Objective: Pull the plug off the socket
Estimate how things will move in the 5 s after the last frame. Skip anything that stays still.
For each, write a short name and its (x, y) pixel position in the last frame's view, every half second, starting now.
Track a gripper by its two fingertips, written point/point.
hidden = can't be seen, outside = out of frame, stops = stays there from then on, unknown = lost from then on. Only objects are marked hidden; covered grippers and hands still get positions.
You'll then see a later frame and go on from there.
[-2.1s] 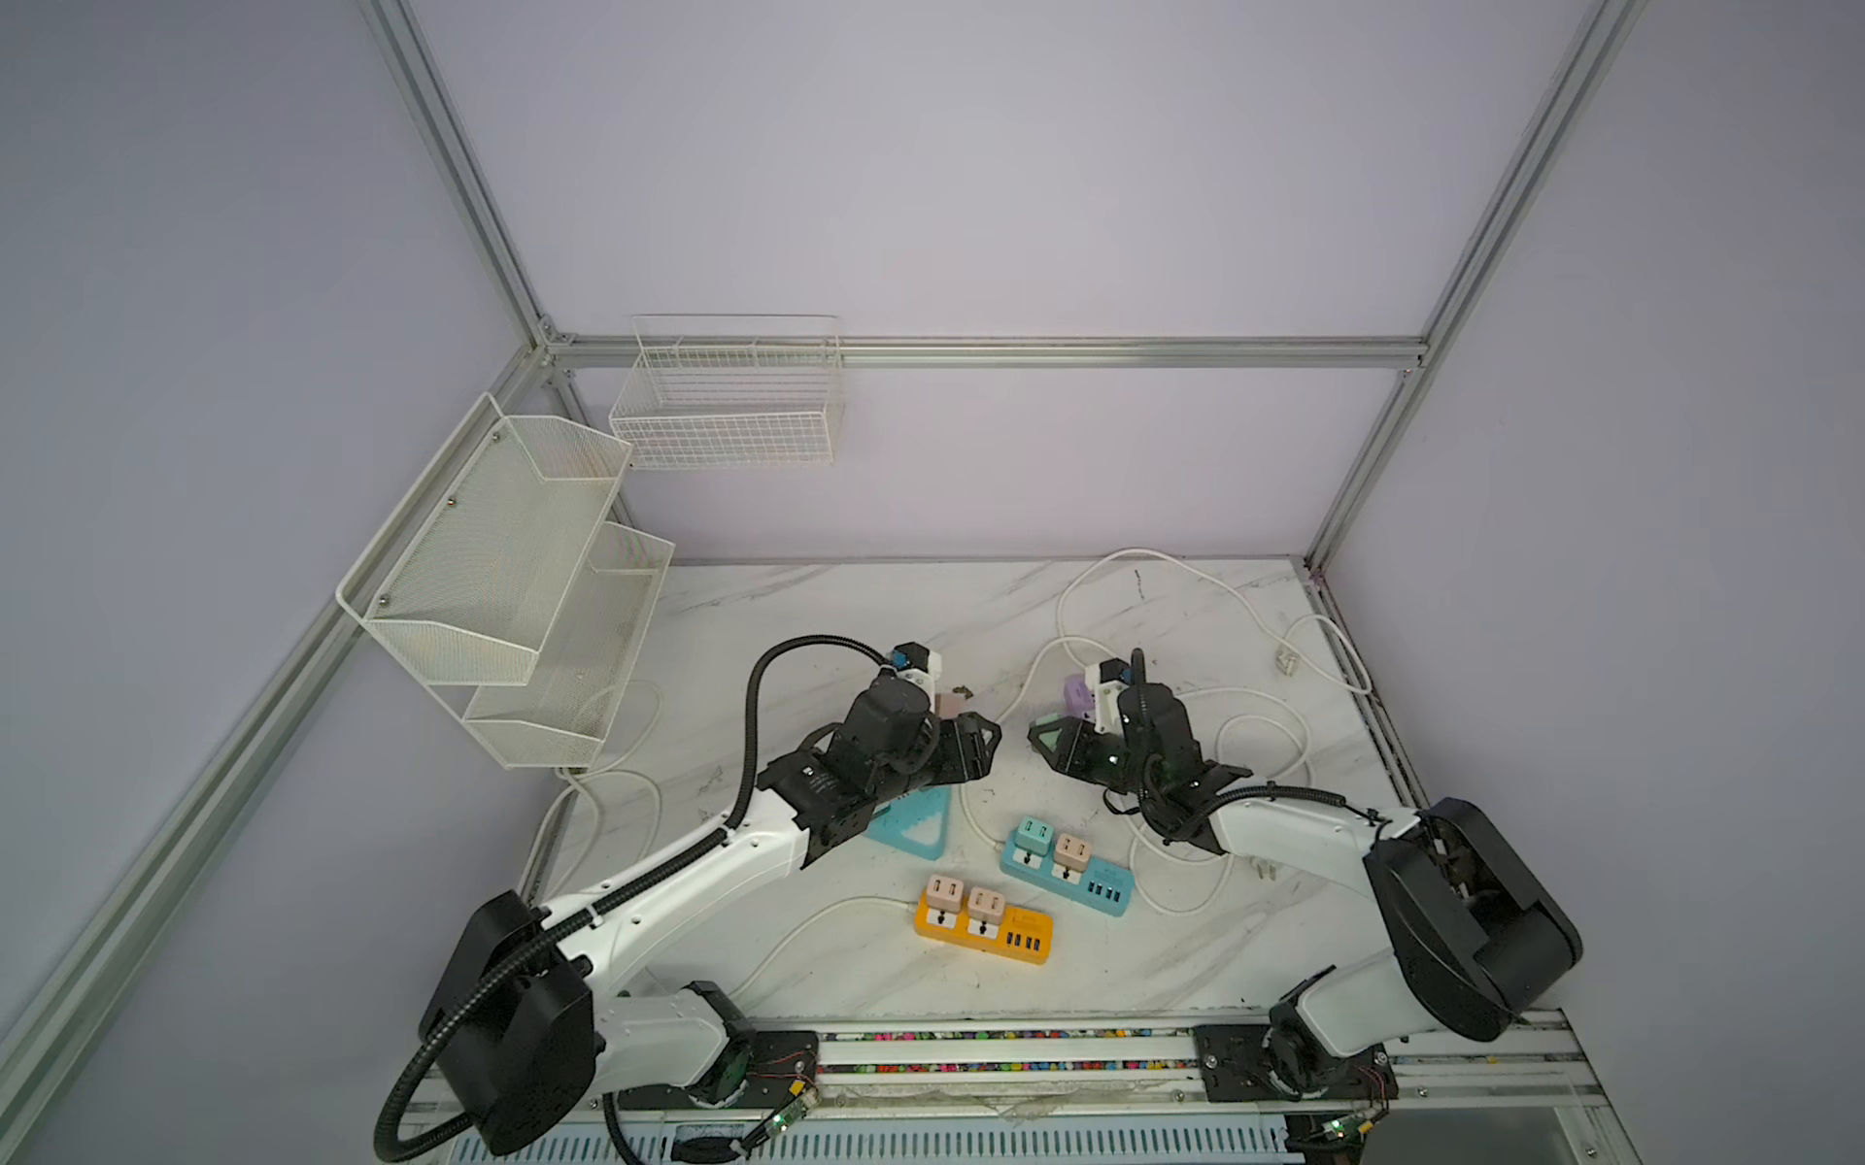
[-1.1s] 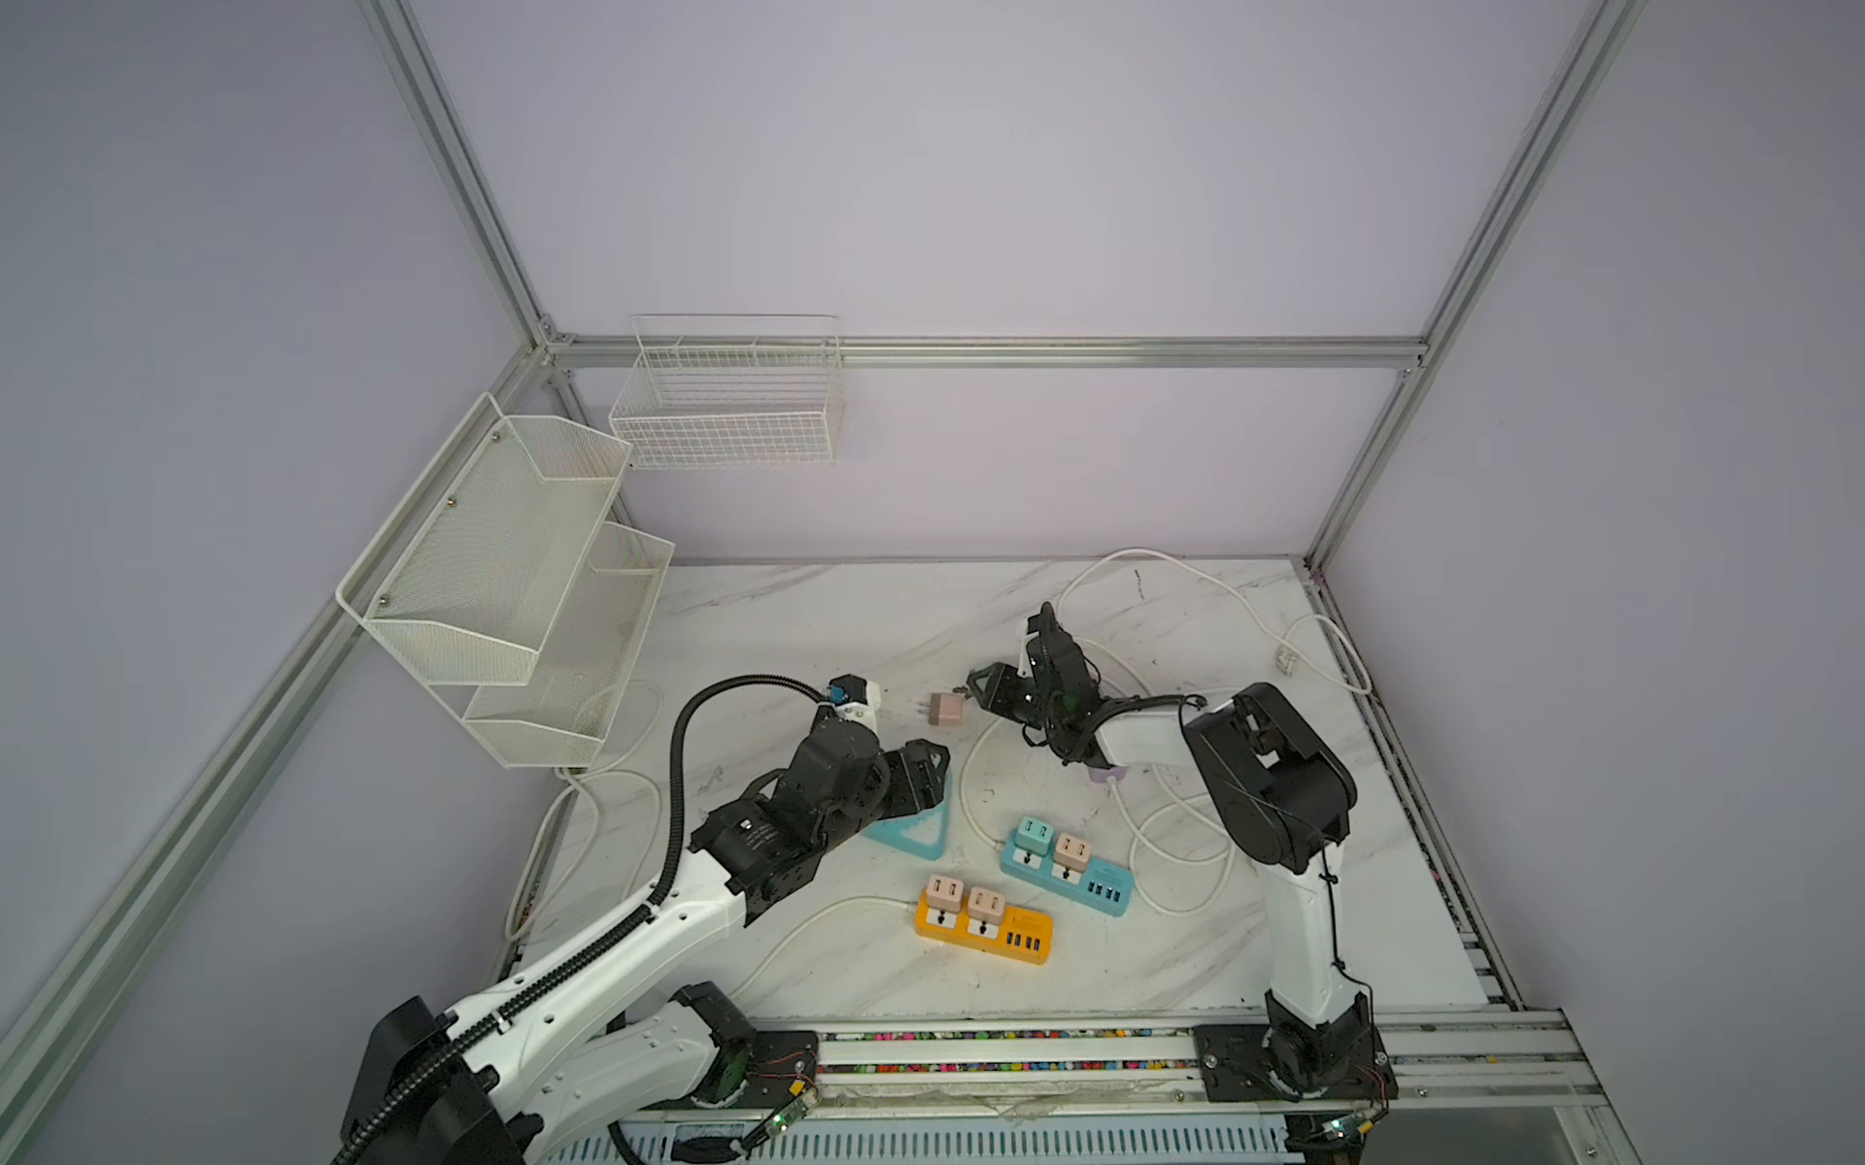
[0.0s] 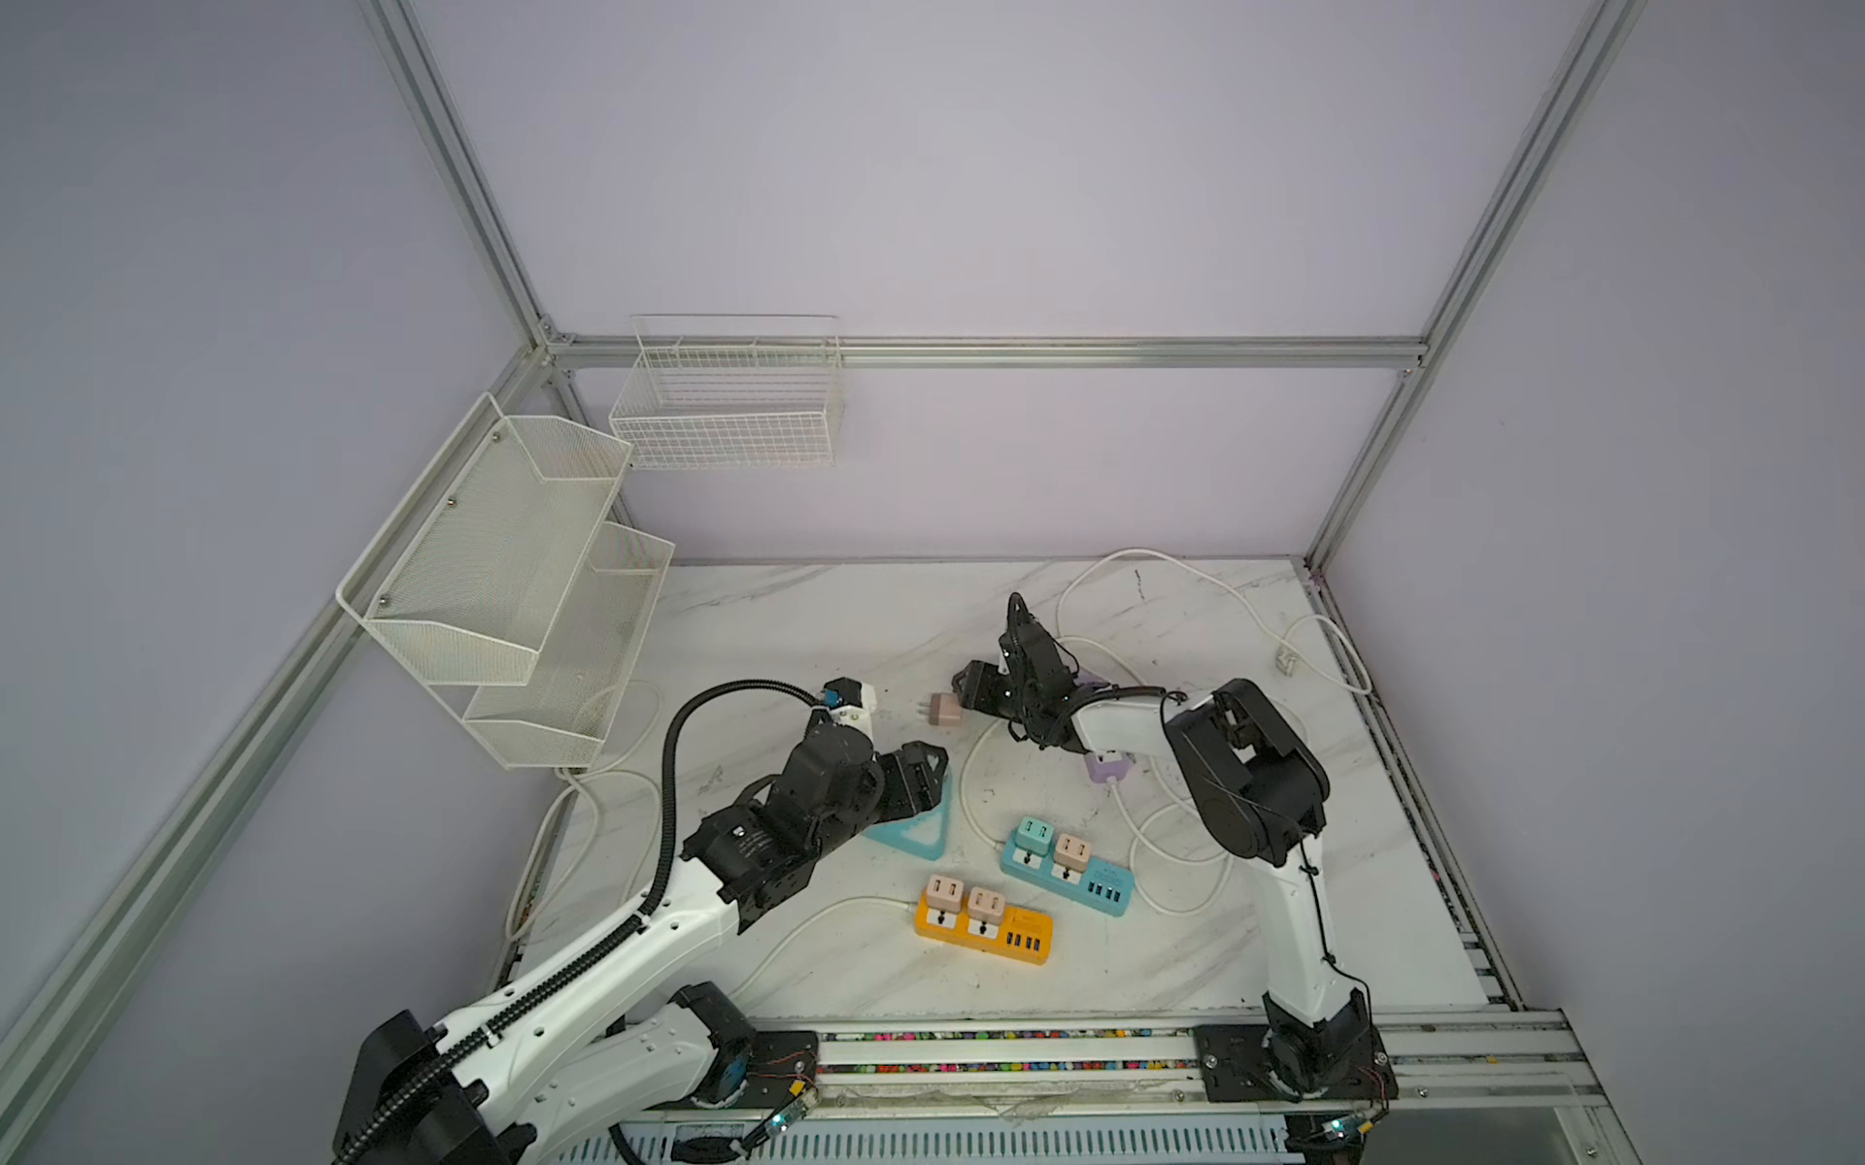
teal plug: (1032, 836) (1032, 836) (1032, 836) hidden hidden hidden hidden (1072, 836) hidden hidden hidden
robot's left gripper: (894, 765)/(945, 754) (899, 768)/(949, 756) (916, 778)/(965, 767) (924, 790)/(973, 778) (928, 788)/(976, 776) (932, 789)/(980, 776) (959, 810)/(1007, 800) (978, 825)/(1024, 816) (975, 811)/(1018, 802) stops
robot's right gripper: (951, 680)/(979, 685) (962, 655)/(996, 658) (1002, 716)/(1041, 712) (1007, 808)/(1053, 792) (1009, 825)/(1058, 806) (1025, 820)/(1079, 804) (1064, 795)/(1119, 787) (1059, 791)/(1112, 783) (1040, 836)/(1088, 818) (1044, 834)/(1078, 819) (1047, 828)/(1067, 818)

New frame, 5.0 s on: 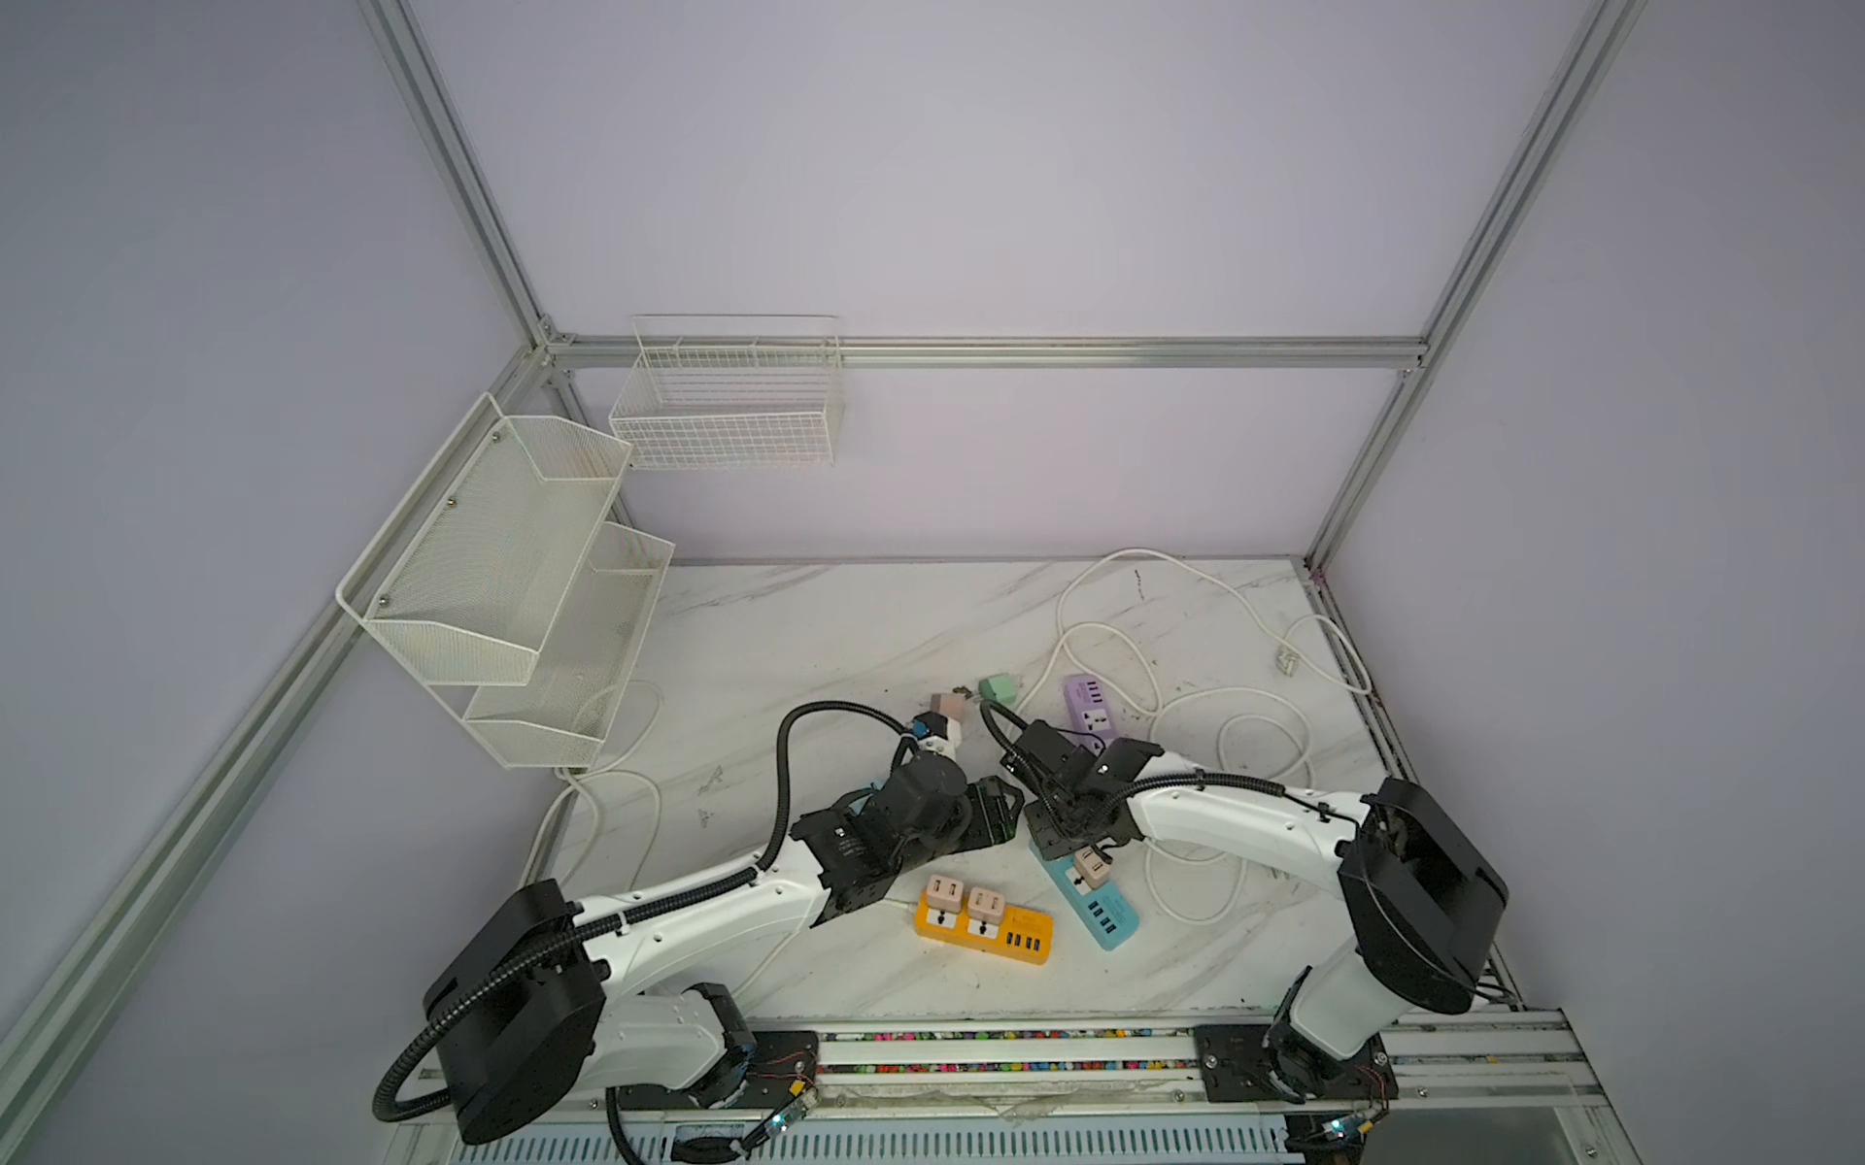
pink plug: (1090, 865) (1090, 845) (1084, 826) (1078, 807) stops
blue power strip: (1087, 888) (1084, 868) (1078, 846) (1072, 824) stops
robot's left gripper: (979, 805)/(1022, 796) (984, 808)/(1026, 799) (985, 810)/(1025, 798) (1018, 799)/(1050, 789) (1030, 802)/(1057, 792) stops
robot's right gripper: (1047, 828)/(1068, 818) (1055, 804)/(1073, 797) (1052, 773)/(1070, 768) (1051, 765)/(1069, 760) (1050, 766)/(1074, 760) (1049, 768)/(1075, 762) (1050, 769)/(1068, 763) (1053, 767)/(1070, 762) (1053, 767)/(1070, 761) (1053, 757)/(1071, 752) (1067, 706)/(1085, 703)

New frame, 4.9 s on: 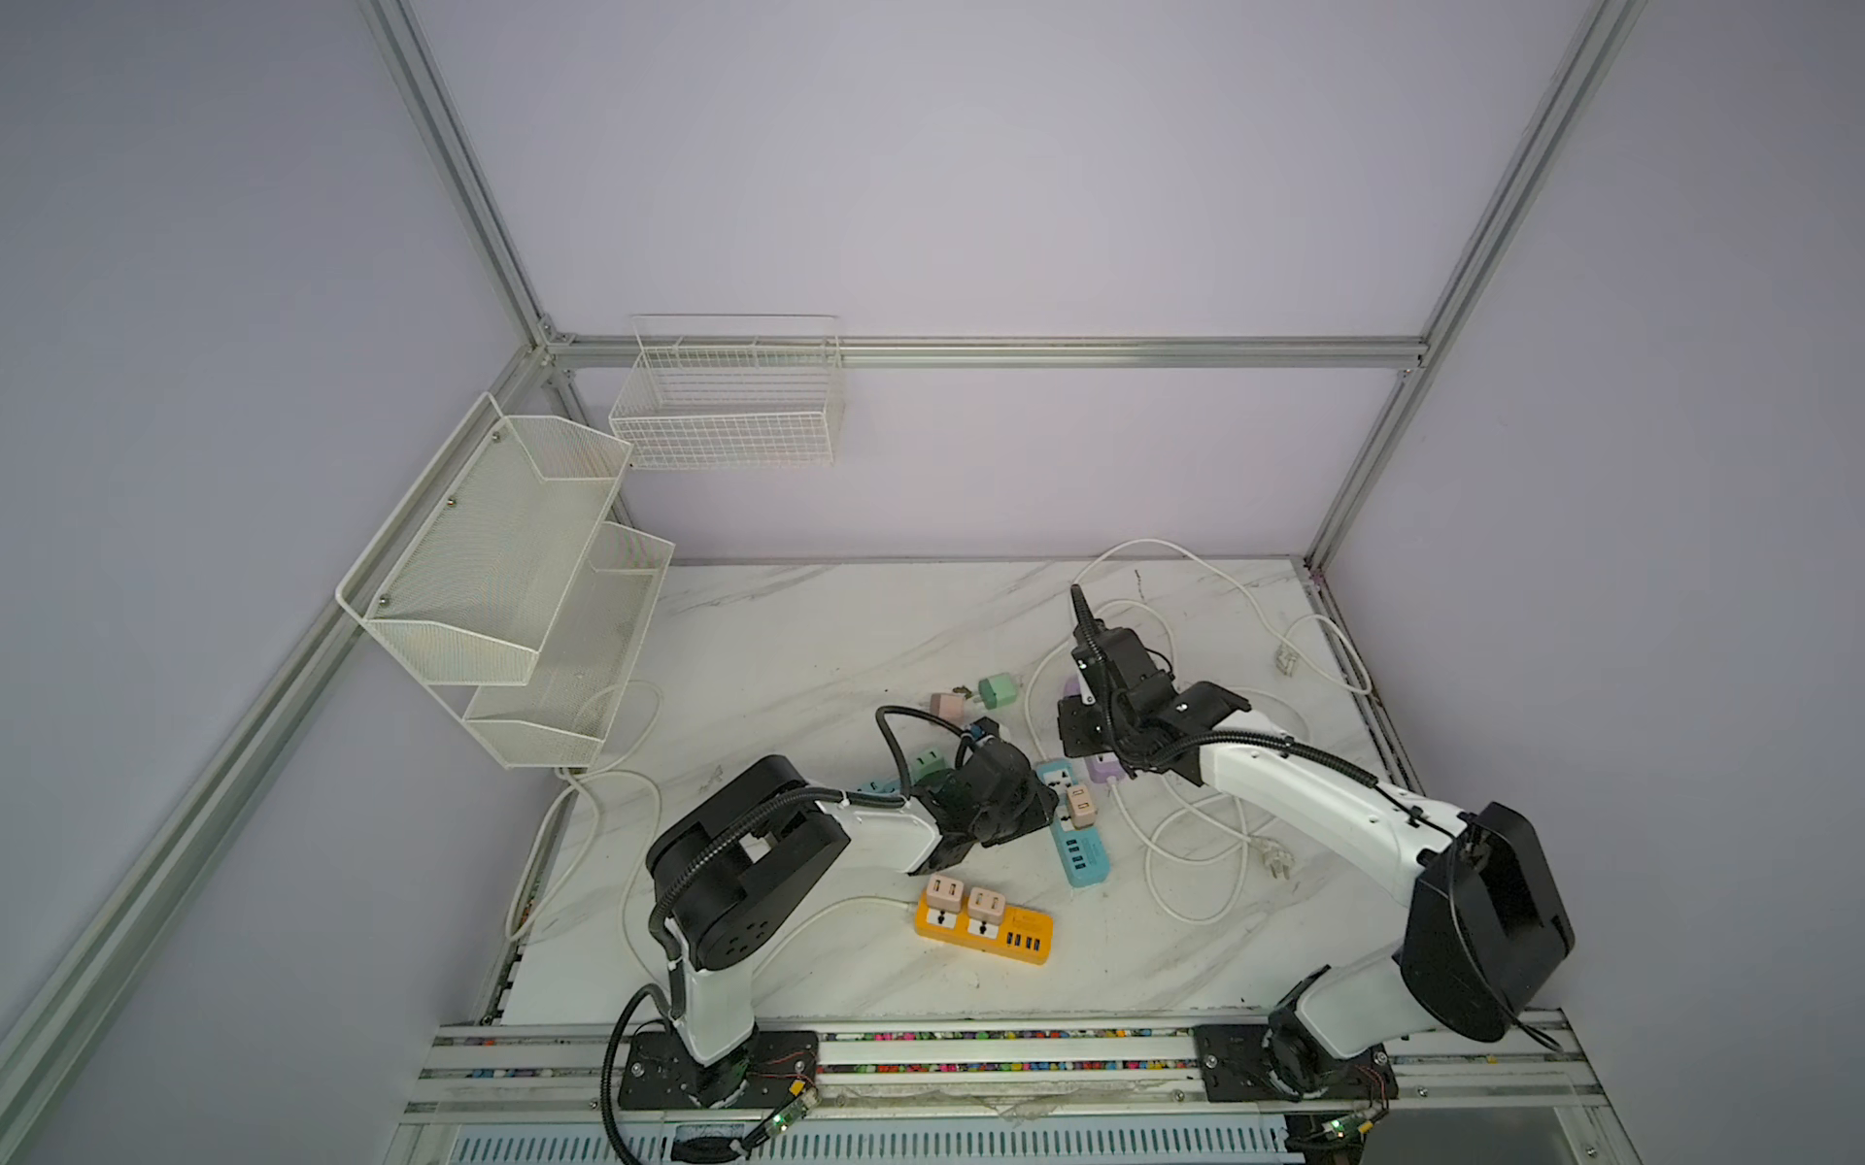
robot's left gripper: (1042, 806)/(1057, 800) (1029, 792)/(1047, 787) (1004, 741)/(1029, 736) (976, 763)/(1008, 758) (974, 767)/(1007, 762) (978, 768)/(1011, 763) (990, 775)/(1023, 770) (1015, 786)/(1046, 781) (1034, 802)/(1064, 797) (1033, 825)/(1060, 819) (1045, 816)/(1067, 811)
robot's right gripper: (1062, 718)/(1080, 713) (1066, 703)/(1083, 702) (1023, 725)/(1037, 726) (991, 726)/(1003, 727) (974, 730)/(987, 731) (973, 734)/(989, 736) (975, 714)/(1004, 714) (1012, 698)/(1046, 697) (1054, 751)/(1096, 747) (1068, 810)/(1111, 806) (1069, 808)/(1105, 805)

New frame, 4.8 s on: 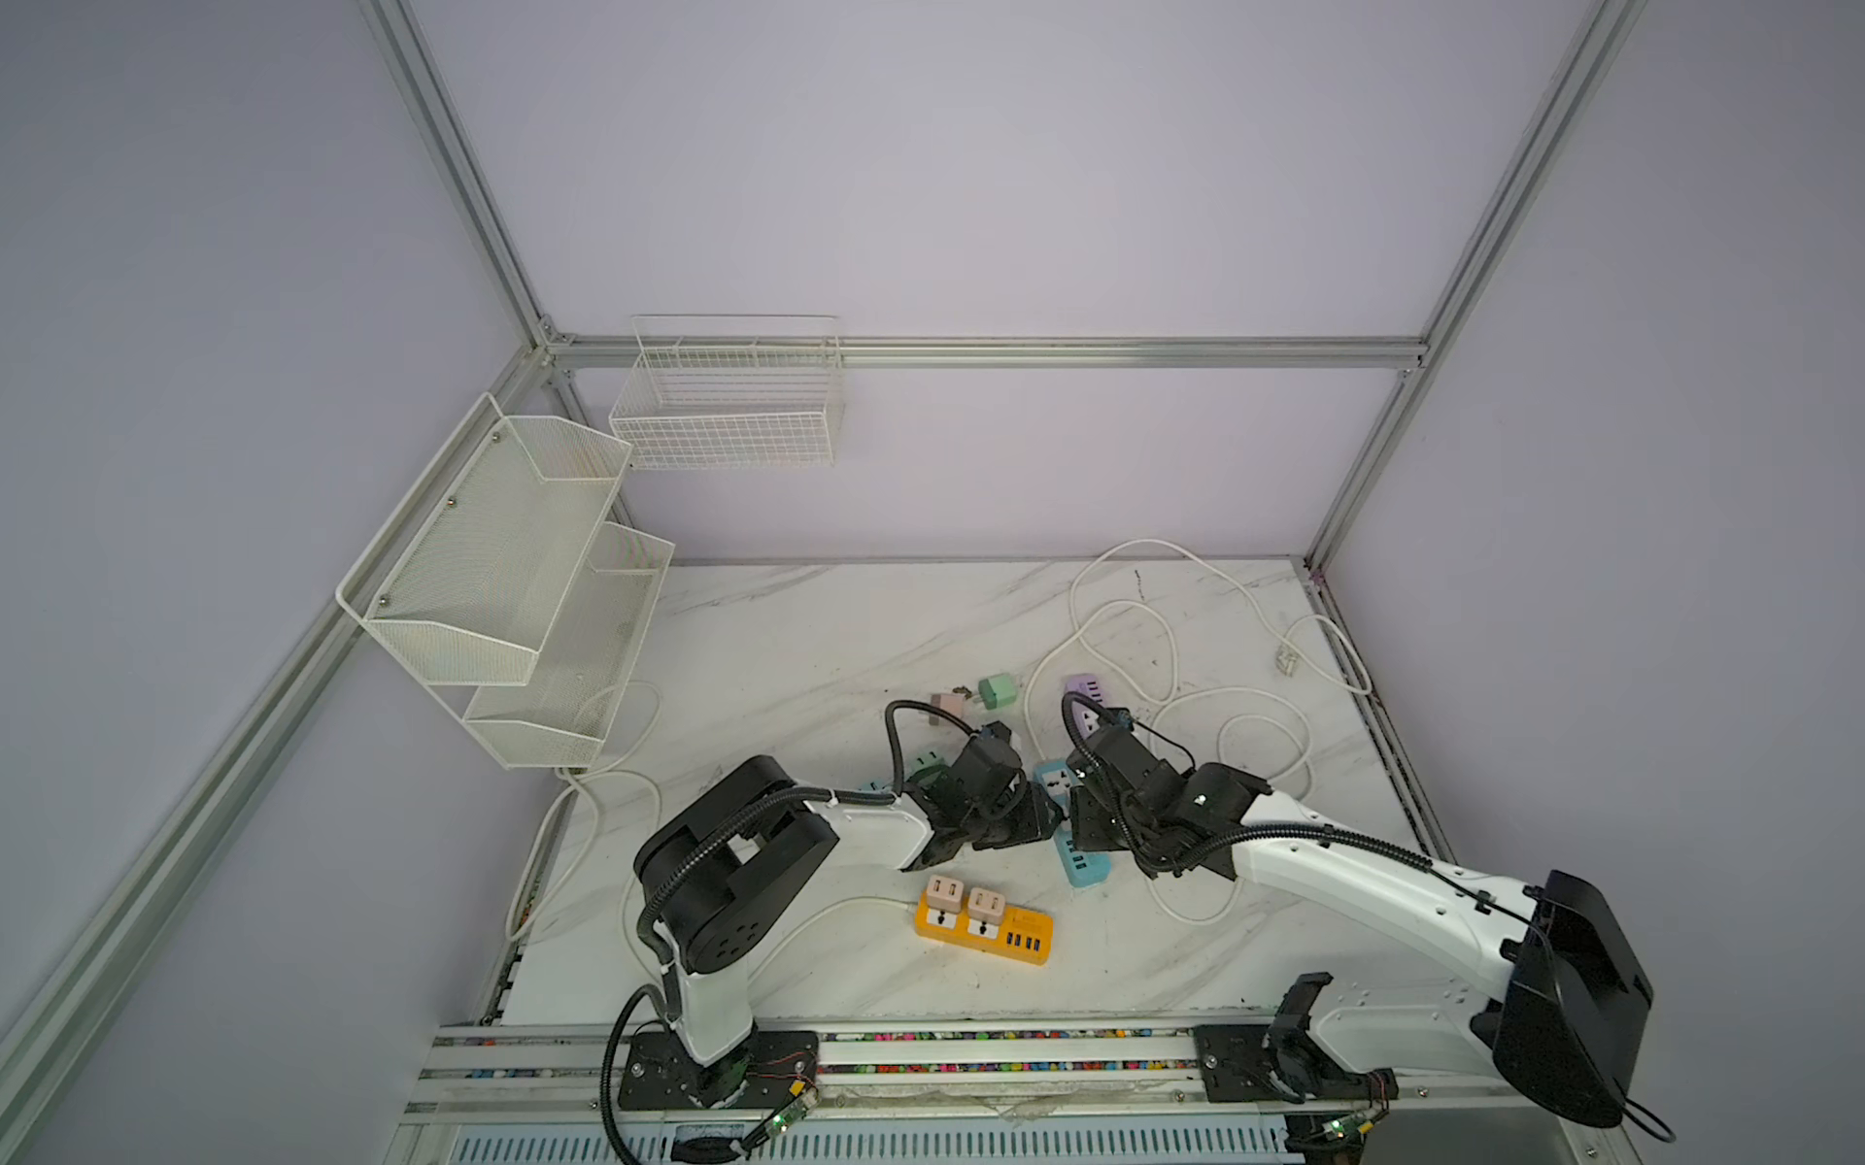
robot's left gripper: (1039, 819)/(1064, 814) (1052, 812)/(1071, 807) (1056, 809)/(1073, 805) (1057, 809)/(1073, 804) (1057, 808)/(1073, 804) (1062, 806)/(1077, 801) (1065, 809)/(1079, 804) (1065, 808)/(1080, 803) (1068, 801)/(1084, 796) (1064, 767)/(1081, 763) (1009, 745)/(1031, 742)
robot's right gripper: (1069, 813)/(1109, 809) (1070, 809)/(1104, 805) (1075, 796)/(1107, 794) (1073, 805)/(1097, 802) (1076, 804)/(1095, 801) (1081, 801)/(1099, 799) (1086, 802)/(1105, 800) (1094, 787)/(1112, 786) (1096, 769)/(1115, 768) (1099, 755)/(1117, 755) (1059, 785)/(1075, 785)

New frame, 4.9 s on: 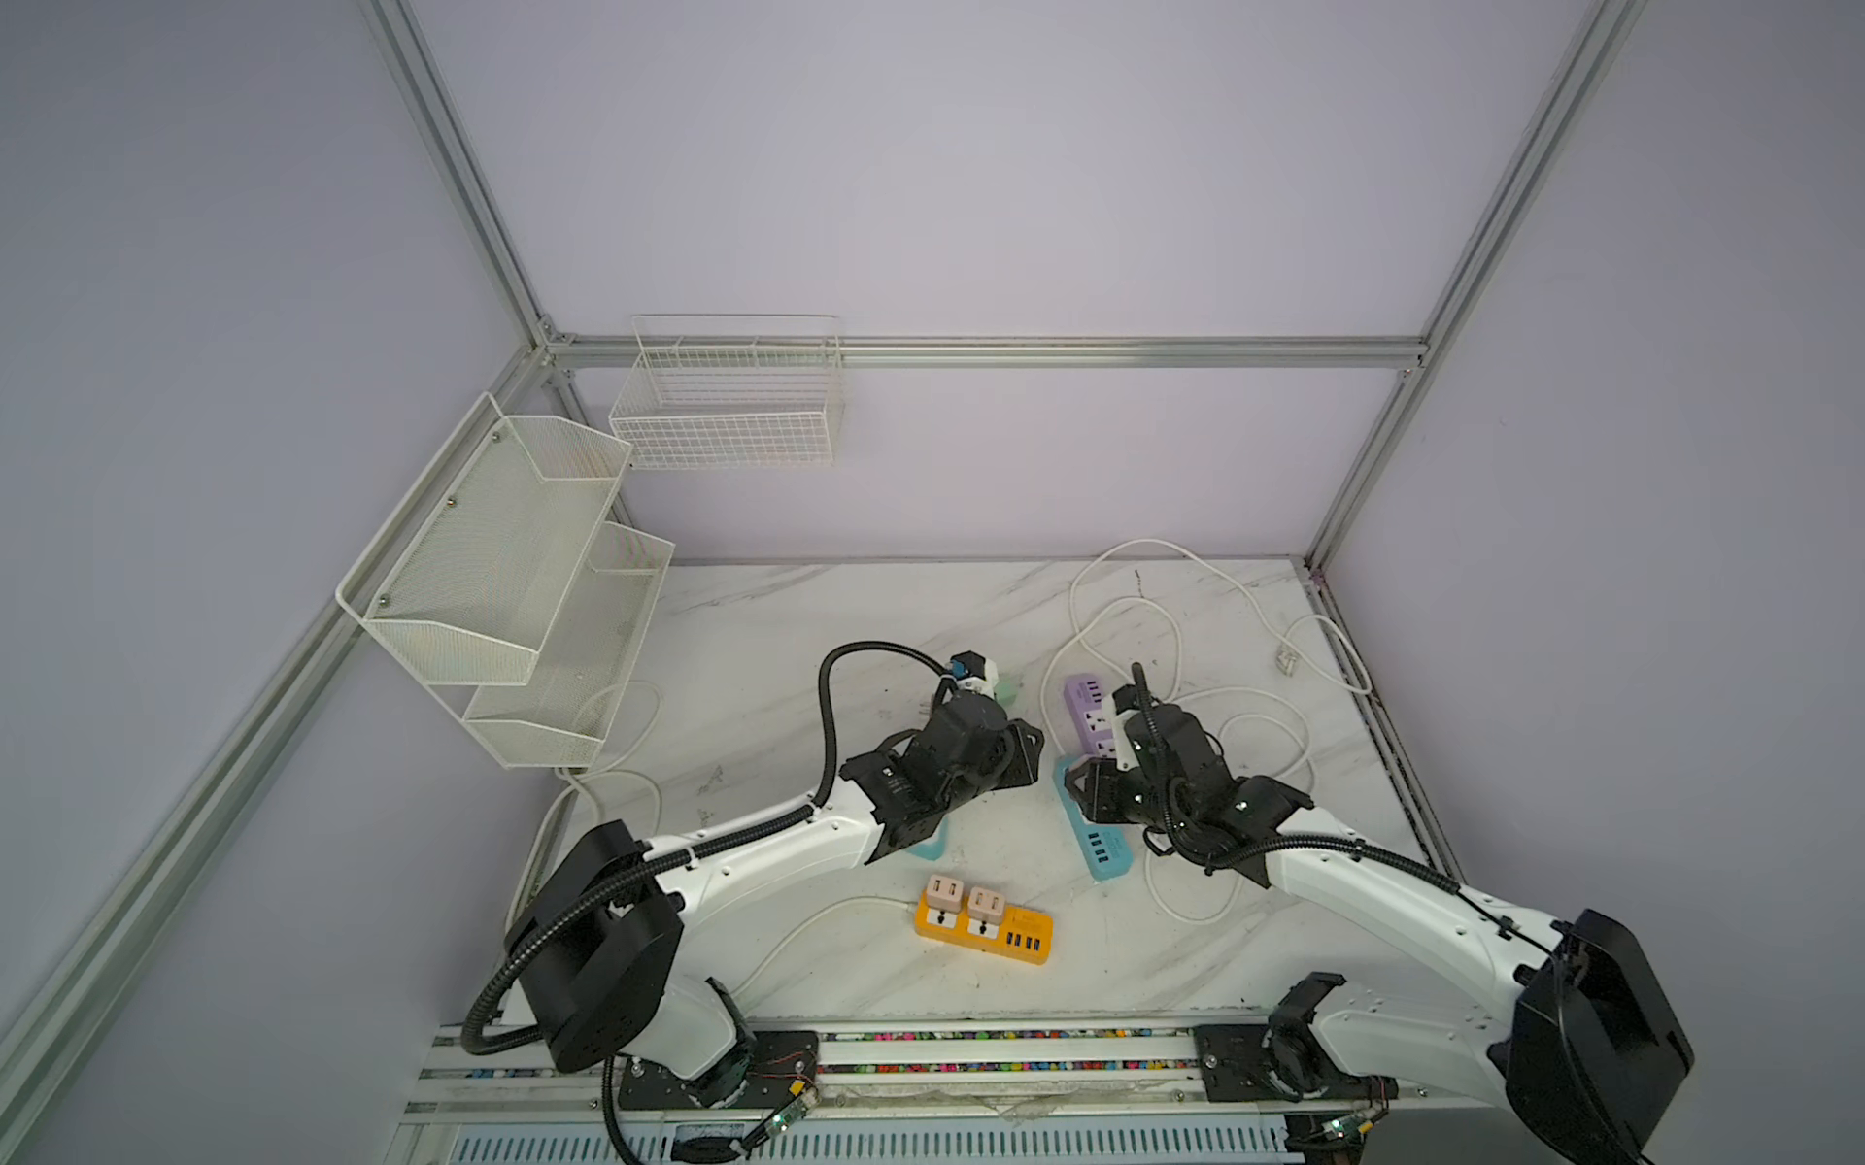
robot's left gripper: (1023, 740)/(1044, 736) (962, 763)/(989, 759) (934, 776)/(963, 772) (926, 782)/(955, 778) (923, 782)/(952, 777) (913, 786)/(944, 780) (889, 822)/(919, 813) (883, 895)/(910, 884) (901, 926)/(924, 915) stops
robot's right gripper: (1067, 778)/(1083, 777) (1014, 797)/(1029, 797) (986, 791)/(1000, 791) (973, 783)/(987, 784) (975, 777)/(997, 778) (985, 780)/(1021, 777) (978, 808)/(1015, 796) (967, 871)/(1004, 848) (961, 904)/(997, 874) (965, 925)/(995, 898) (962, 920)/(980, 902)

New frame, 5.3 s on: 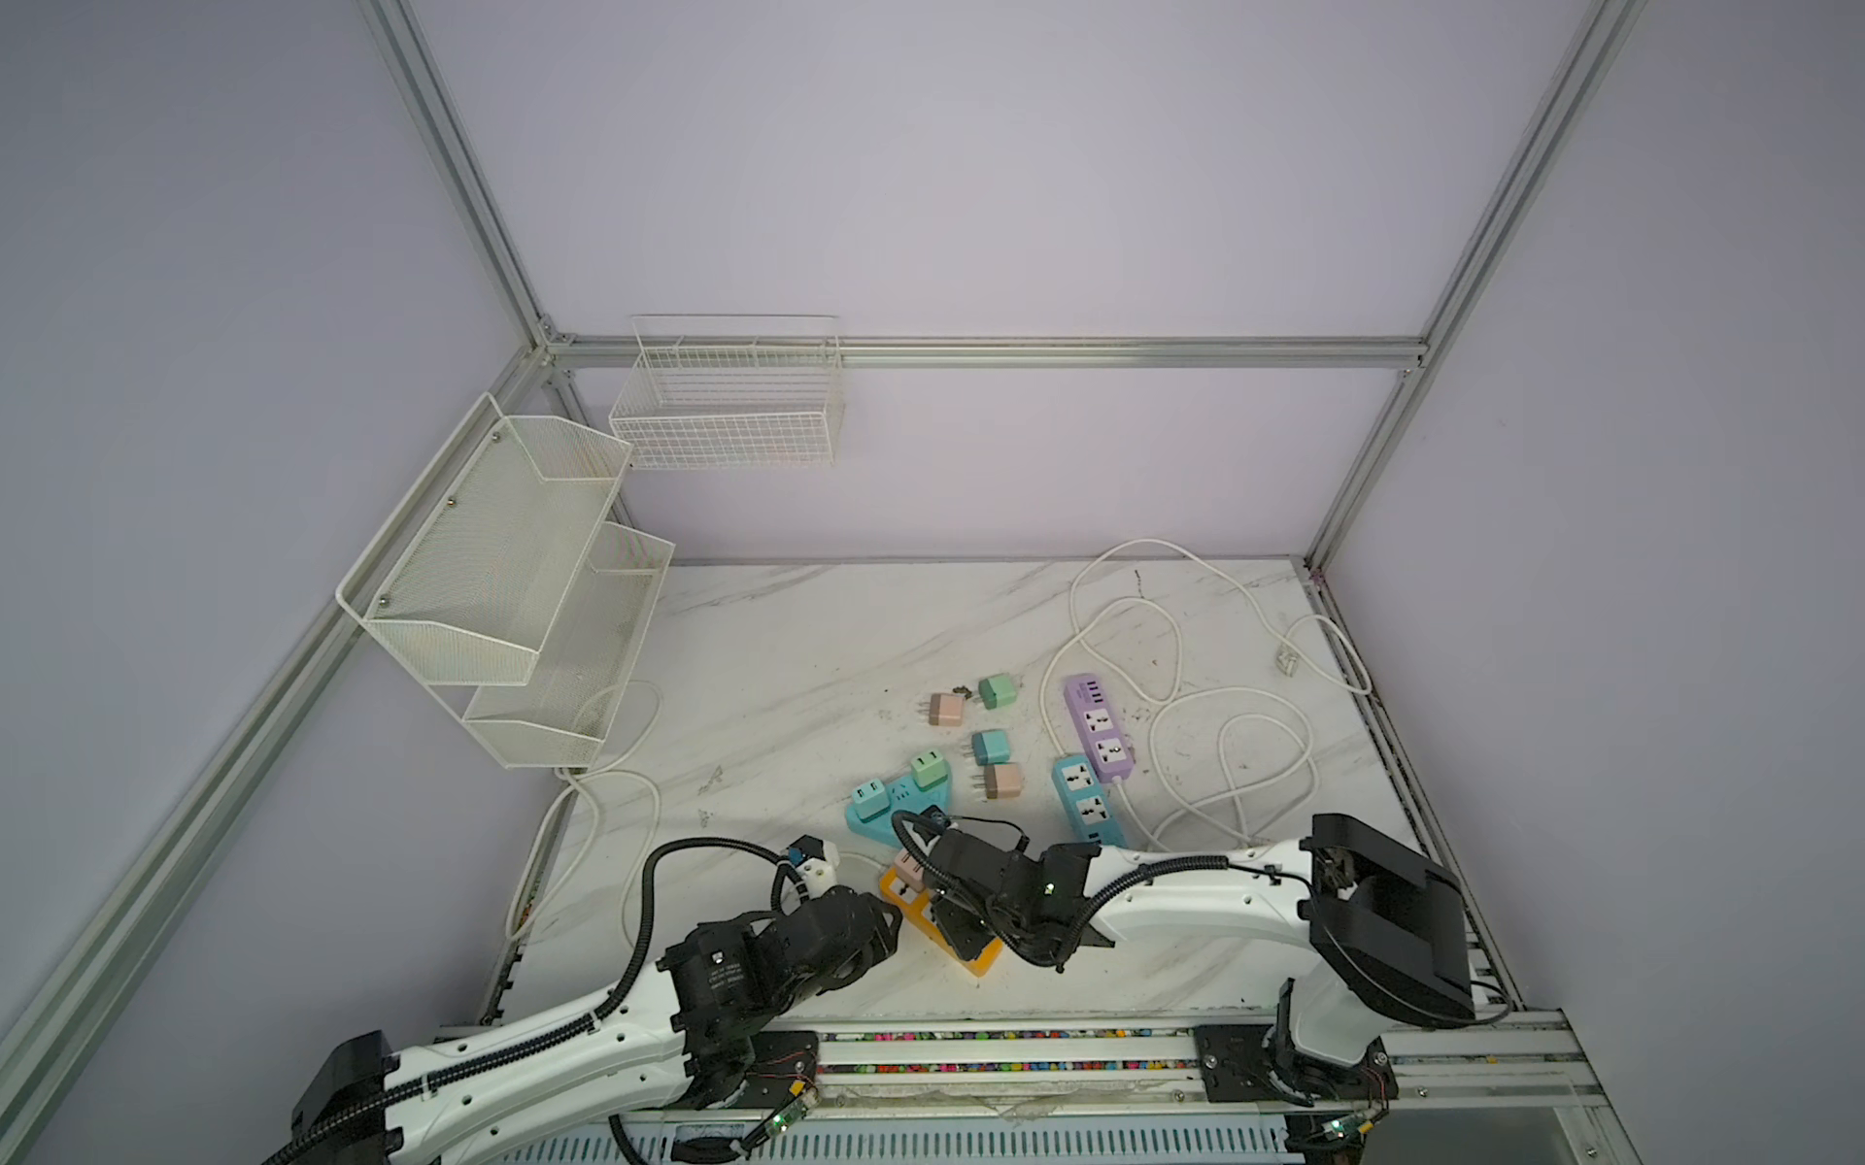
orange power strip: (941, 917) (895, 897) stops
pink plug: (915, 871) hidden hidden hidden hidden hidden hidden hidden hidden hidden (871, 839)
robot's left gripper: (879, 925)/(900, 913) (848, 906)/(868, 891) (852, 897)/(870, 882) stops
robot's right gripper: (935, 913)/(952, 896) (883, 890)/(901, 875) (877, 889)/(895, 874) (873, 890)/(895, 872) (875, 886)/(894, 870) stops

